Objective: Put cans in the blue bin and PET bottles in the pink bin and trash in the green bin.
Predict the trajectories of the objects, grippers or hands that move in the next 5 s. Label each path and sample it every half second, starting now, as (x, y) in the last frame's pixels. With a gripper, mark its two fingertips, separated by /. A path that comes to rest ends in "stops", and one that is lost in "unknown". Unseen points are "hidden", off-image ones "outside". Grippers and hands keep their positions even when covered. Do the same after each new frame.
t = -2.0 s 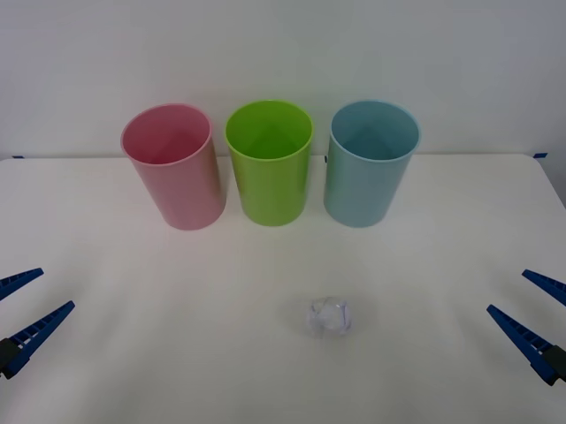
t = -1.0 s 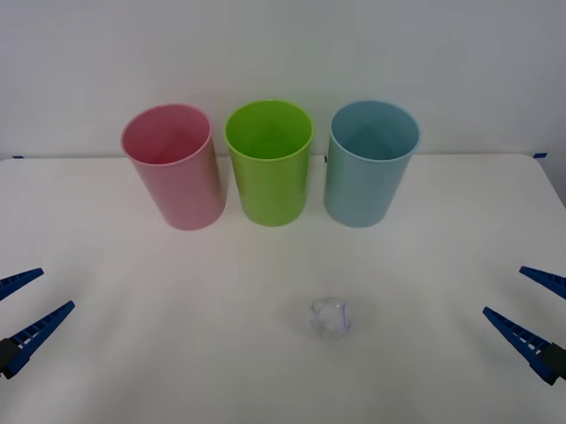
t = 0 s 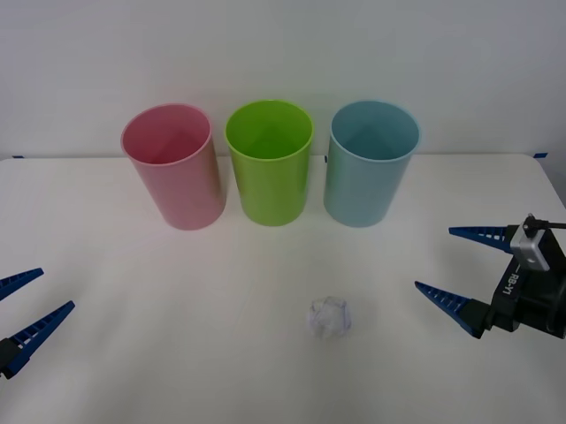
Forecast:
robot's right gripper: (420, 283)/(451, 233) (400, 295)/(423, 237) (399, 314)/(413, 250) (370, 328)/(387, 266) (349, 335)/(366, 277) (338, 338)/(355, 282) (328, 343)/(344, 289) (321, 344)/(338, 292) (318, 342)/(334, 291) (315, 344)/(331, 294) (317, 338)/(330, 299)

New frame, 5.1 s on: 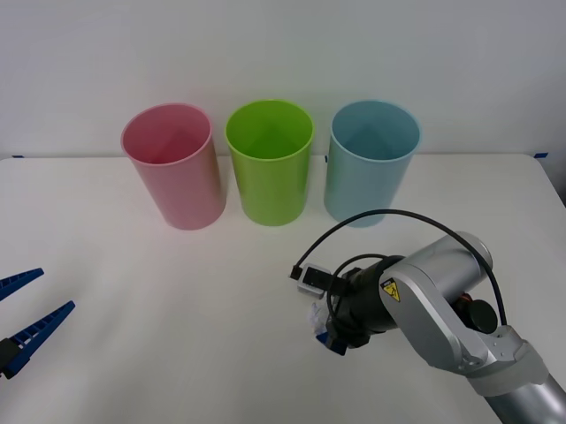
crumpled white paper ball: (329, 317) (329, 317) (339, 303) (363, 277) (400, 230) (395, 179) (343, 134) (298, 108) (274, 97) (264, 103) (262, 108)
robot's right gripper: (319, 335)/(329, 301) (321, 324)/(325, 313) (321, 313)/(324, 302) (357, 286)/(362, 274) (401, 239)/(407, 228) (381, 184)/(387, 174) (327, 136)/(334, 127) (279, 113)/(288, 105) (264, 98)/(272, 91) (256, 111)/(265, 104) (254, 114)/(262, 108)

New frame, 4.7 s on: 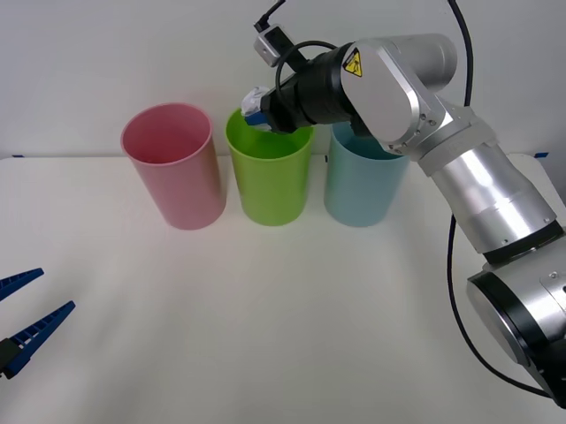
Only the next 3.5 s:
crumpled white paper ball: (262, 108) (262, 109) (264, 145) hidden hidden hidden hidden hidden
robot's right gripper: (254, 114)/(263, 107) (253, 115)/(262, 109) (246, 123)/(272, 100) (240, 127)/(278, 95) (251, 74)/(295, 43) (318, 114)/(360, 79) (366, 195)/(400, 151) (391, 268)/(417, 217)

